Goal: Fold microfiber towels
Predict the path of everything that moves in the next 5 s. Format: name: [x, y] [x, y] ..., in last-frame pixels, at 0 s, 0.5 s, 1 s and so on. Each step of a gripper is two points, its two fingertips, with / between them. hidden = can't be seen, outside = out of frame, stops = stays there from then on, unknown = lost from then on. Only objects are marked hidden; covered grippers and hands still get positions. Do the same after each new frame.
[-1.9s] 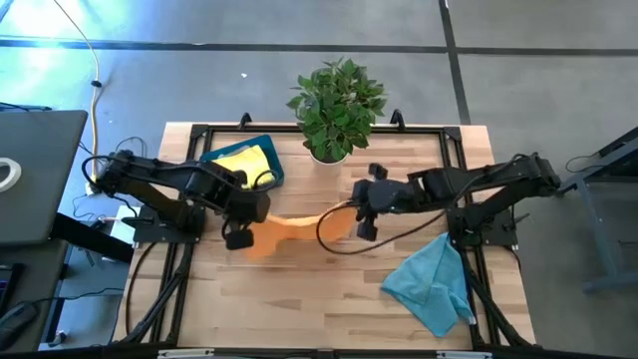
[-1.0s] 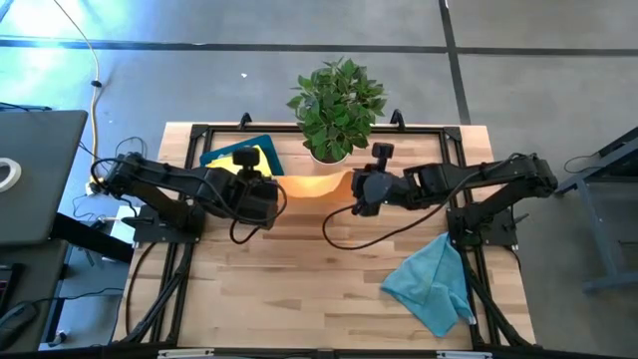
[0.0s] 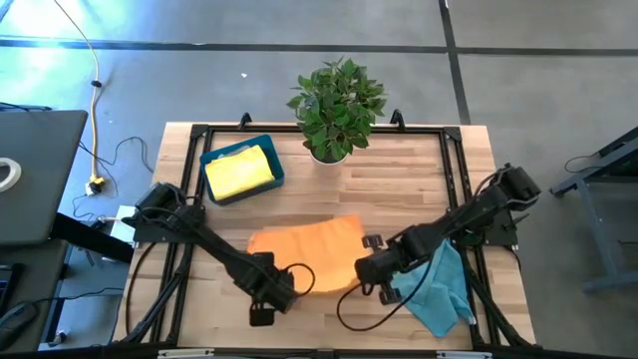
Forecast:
orange microfiber towel: [310, 255] [308, 252] [308, 250] [307, 249] [305, 248] [303, 247] [301, 246] [301, 245] [306, 246] [313, 249] [318, 251]
robot's left gripper: [266, 293]/[266, 293] [266, 267]/[266, 267] [259, 254]/[260, 255] [264, 247]/[265, 250] [263, 236]/[264, 238] [255, 228]/[258, 233] [256, 243]/[258, 252] [254, 255]/[258, 263] [257, 262]/[262, 269] [266, 276]/[272, 282] [266, 276]/[273, 281]
robot's right gripper: [368, 277]/[368, 277] [356, 247]/[356, 247] [350, 232]/[350, 231] [351, 225]/[351, 224] [354, 224]/[354, 216] [356, 233]/[358, 226] [358, 242]/[362, 235] [349, 243]/[355, 236] [351, 238]/[361, 231] [351, 240]/[358, 235] [358, 242]/[358, 242]

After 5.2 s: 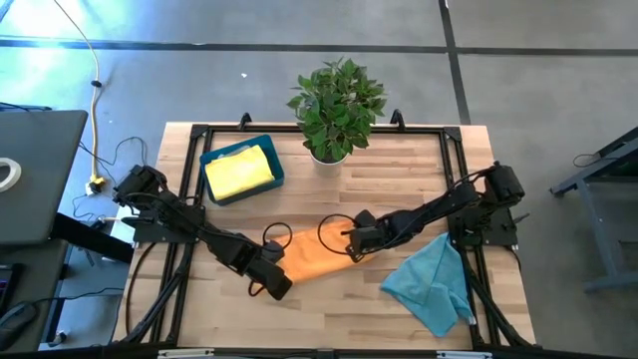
orange microfiber towel: [320, 251] [344, 247] [348, 249] [340, 250] stops
robot's left gripper: [272, 277]/[278, 283] [293, 282]/[298, 289] [309, 279]/[312, 288] [294, 267]/[297, 277] [277, 241]/[280, 251] [274, 234]/[277, 245] [271, 233]/[274, 243] [267, 240]/[269, 250] [287, 244]/[294, 250] [302, 251]/[312, 255] [311, 254]/[322, 258]
robot's right gripper: [364, 241]/[364, 240] [402, 227]/[402, 227] [385, 244]/[385, 244] [355, 242]/[355, 242] [337, 246]/[337, 246] [328, 249]/[328, 249] [311, 254]/[317, 251] [347, 267]/[350, 259] [389, 238]/[393, 229] [397, 227]/[401, 221] [395, 237]/[398, 231]

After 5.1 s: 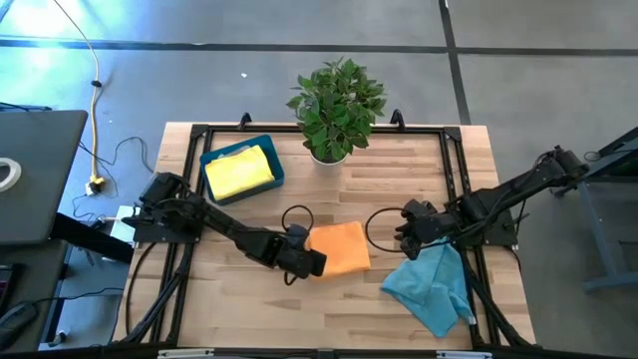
orange microfiber towel: [337, 250] [337, 250] [335, 249] [334, 247] [320, 215] [295, 182] [267, 162] [251, 161] [243, 166] stops
robot's left gripper: [309, 252]/[320, 257] [301, 249]/[313, 253] [309, 252]/[319, 255] [313, 250]/[313, 250] [306, 218]/[307, 218] [277, 162]/[277, 162] [254, 146]/[254, 146] [225, 150]/[225, 150] [219, 165]/[220, 165] [213, 167]/[219, 170] [225, 176]/[233, 180]
robot's right gripper: [395, 237]/[398, 231] [395, 237]/[398, 231] [395, 237]/[399, 231] [396, 237]/[400, 231] [395, 232]/[399, 225] [393, 222]/[398, 216] [392, 209]/[397, 204] [392, 205]/[398, 200] [392, 206]/[398, 201] [392, 212]/[397, 208] [392, 247]/[396, 242]

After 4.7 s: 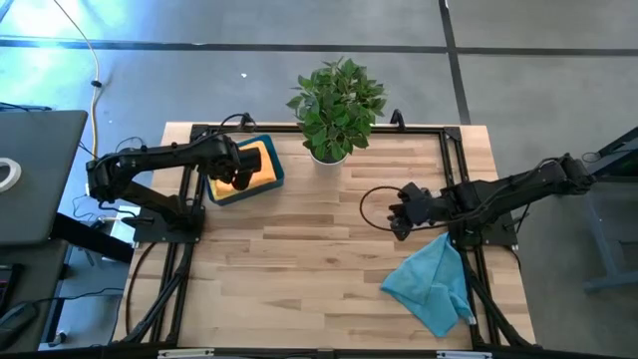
blue microfiber towel: [433, 284] [433, 284] [432, 284] [421, 278] [406, 271] [406, 271] [399, 272] [375, 266] [350, 250] [349, 250] [342, 248]
robot's left gripper: [211, 169]/[219, 173] [246, 189]/[254, 193] [306, 231]/[310, 237] [319, 245]/[314, 254] [315, 246]/[309, 256] [317, 253]/[312, 264] [317, 258]/[311, 268] [316, 259]/[311, 268] [316, 261]/[310, 271] stops
robot's right gripper: [388, 218]/[393, 212] [405, 271]/[408, 266] [412, 275]/[414, 267] [399, 267]/[401, 259] [350, 248]/[353, 240] [397, 260]/[400, 252] [391, 266]/[394, 259] [352, 261]/[356, 254] [327, 241]/[331, 235] [362, 264]/[359, 256] [342, 261]/[344, 253]

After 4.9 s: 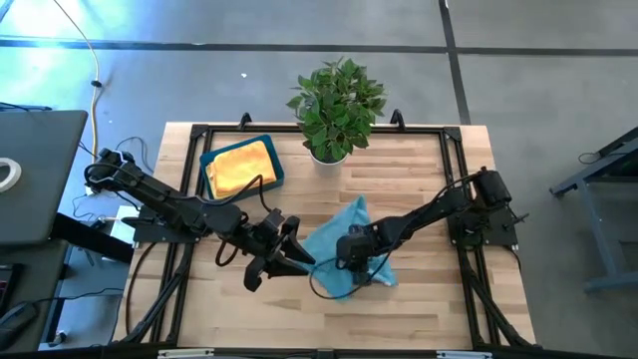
blue microfiber towel: [344, 249] [335, 243] [332, 240] [332, 240] [332, 240] [332, 241] [332, 242] stops
robot's left gripper: [315, 265]/[309, 275] [315, 265]/[309, 275] [311, 263]/[308, 274] [307, 245]/[309, 255] [308, 247]/[310, 257] [308, 247]/[310, 256] [305, 245]/[308, 254] [318, 236]/[321, 246] [326, 213]/[331, 222] [325, 211]/[330, 220] [322, 216]/[328, 225]
robot's right gripper: [350, 267]/[349, 259] [321, 253]/[326, 248] [351, 228]/[353, 220] [360, 215]/[359, 207] [365, 208]/[363, 200] [364, 205]/[363, 200] [364, 215]/[364, 215] [343, 220]/[343, 220] [334, 221]/[334, 221] [332, 222]/[332, 222] [326, 222]/[326, 222]

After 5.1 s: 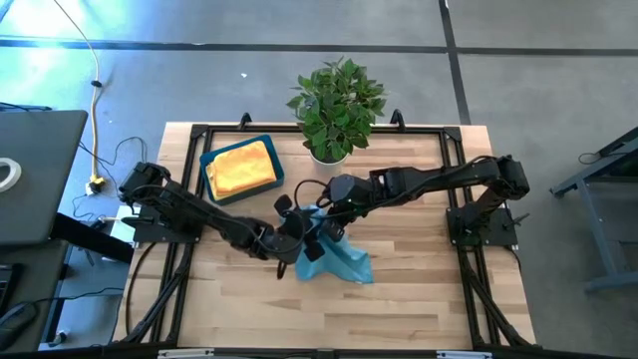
blue microfiber towel: [331, 246] [331, 246] [331, 246] [330, 246] [330, 246] [329, 249] [326, 252] [324, 256] [318, 262] [307, 252] [306, 218]
robot's left gripper: [320, 211]/[326, 219] [314, 214]/[319, 223] [317, 223]/[322, 231] [315, 216]/[321, 224] [311, 206]/[318, 214] [299, 212]/[305, 219] [295, 228]/[301, 234] [295, 248]/[295, 249] [280, 258]/[280, 258] [262, 220]/[262, 220] [272, 184]/[272, 184]
robot's right gripper: [324, 222]/[324, 222] [326, 224]/[326, 224] [326, 224]/[326, 224] [320, 223]/[320, 223] [322, 224]/[322, 224] [316, 225]/[316, 225] [315, 225]/[315, 225] [325, 232]/[325, 232] [334, 230]/[334, 230] [337, 205]/[337, 205] [345, 174]/[345, 174]

